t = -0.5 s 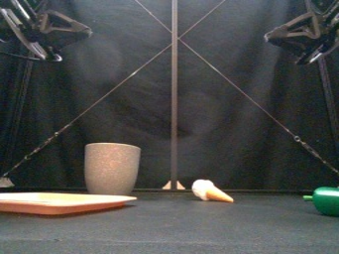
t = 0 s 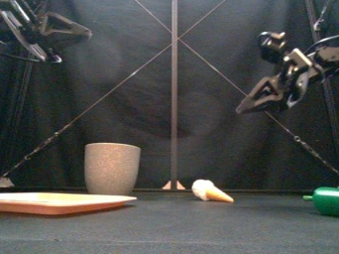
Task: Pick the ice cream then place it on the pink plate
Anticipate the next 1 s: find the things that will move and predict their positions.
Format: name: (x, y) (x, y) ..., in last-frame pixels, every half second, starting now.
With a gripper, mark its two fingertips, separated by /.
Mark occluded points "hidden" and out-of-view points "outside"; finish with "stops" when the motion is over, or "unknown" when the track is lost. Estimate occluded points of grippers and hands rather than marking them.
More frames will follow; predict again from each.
robot's right gripper: (241, 100)/(241, 101) (194, 145)/(201, 155) (195, 164)/(204, 170)

